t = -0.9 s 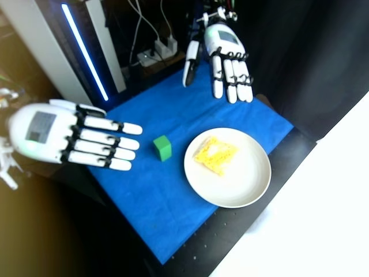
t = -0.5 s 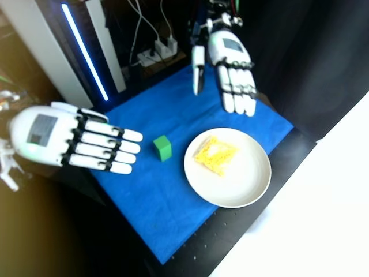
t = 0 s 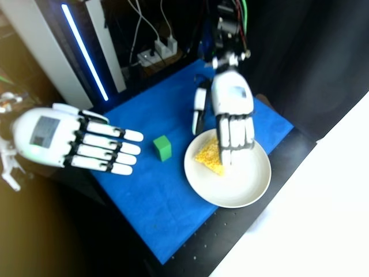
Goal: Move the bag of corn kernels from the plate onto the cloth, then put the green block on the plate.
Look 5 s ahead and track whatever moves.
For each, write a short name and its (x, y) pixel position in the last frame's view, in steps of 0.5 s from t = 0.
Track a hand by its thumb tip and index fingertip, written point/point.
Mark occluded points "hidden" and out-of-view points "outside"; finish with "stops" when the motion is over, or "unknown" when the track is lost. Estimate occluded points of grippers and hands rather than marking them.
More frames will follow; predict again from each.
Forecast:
bag of yellow corn kernels: (216, 155) (218, 154) (216, 136) (214, 118) (209, 103) (193, 99) (186, 98) stops
left white robot hand: (108, 122)/(142, 137) (107, 123)/(142, 138) (107, 125)/(142, 139) (107, 126)/(142, 140) (108, 127)/(143, 141) (112, 128)/(147, 142) (135, 120)/(176, 133) (145, 133)/(173, 136) (156, 141)/(176, 137) (193, 136)/(213, 132) (211, 155)/(235, 154)
right white robot hand: (195, 134)/(227, 165) (204, 146)/(227, 177) (205, 131)/(223, 152) (206, 115)/(219, 127) (203, 99)/(214, 106) (182, 82)/(211, 100) (191, 73)/(228, 90) (197, 70)/(235, 85) (200, 69)/(238, 83) (197, 70)/(234, 84) (200, 71)/(238, 85)

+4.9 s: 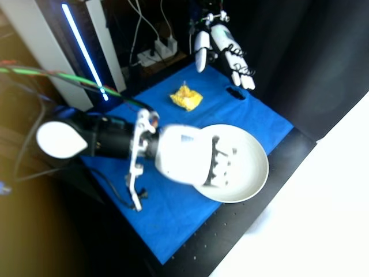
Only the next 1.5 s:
left white robot hand: (212, 155)/(234, 152) (208, 157)/(238, 162) (173, 118)/(224, 124) (115, 102)/(156, 113)
right white robot hand: (199, 71)/(238, 85) (200, 73)/(238, 85) (205, 70)/(244, 78) (208, 57)/(253, 58)

